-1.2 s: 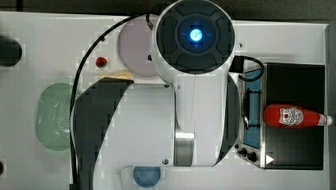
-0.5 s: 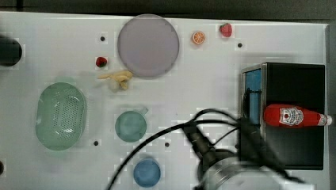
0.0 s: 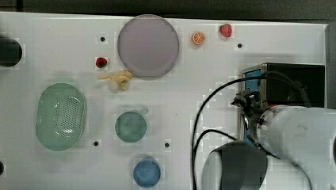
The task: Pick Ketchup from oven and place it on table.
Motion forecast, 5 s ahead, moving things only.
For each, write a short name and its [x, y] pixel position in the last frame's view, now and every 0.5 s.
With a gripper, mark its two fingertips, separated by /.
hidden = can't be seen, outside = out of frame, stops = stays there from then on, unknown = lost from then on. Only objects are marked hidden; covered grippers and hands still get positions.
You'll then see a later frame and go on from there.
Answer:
red ketchup bottle: [296, 116] [296, 116] [296, 116] [296, 116] [297, 112] [277, 103] [204, 104] [193, 106] [188, 109] stops
gripper: [256, 138]/[243, 105] [298, 142]/[296, 112] [296, 139]/[293, 111] [295, 137]/[294, 111] [291, 121]/[290, 104] [270, 113]/[266, 92] [196, 107]/[188, 88] [180, 116]/[174, 101] [178, 125]/[174, 112] [181, 118]/[176, 100] [181, 115]/[174, 91]

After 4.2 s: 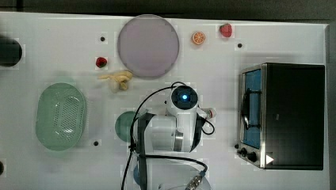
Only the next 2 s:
gripper: [179, 123]/[176, 111] [180, 113]/[173, 92] [182, 108]/[173, 79] [187, 110]/[176, 69] [191, 106]/[181, 69]

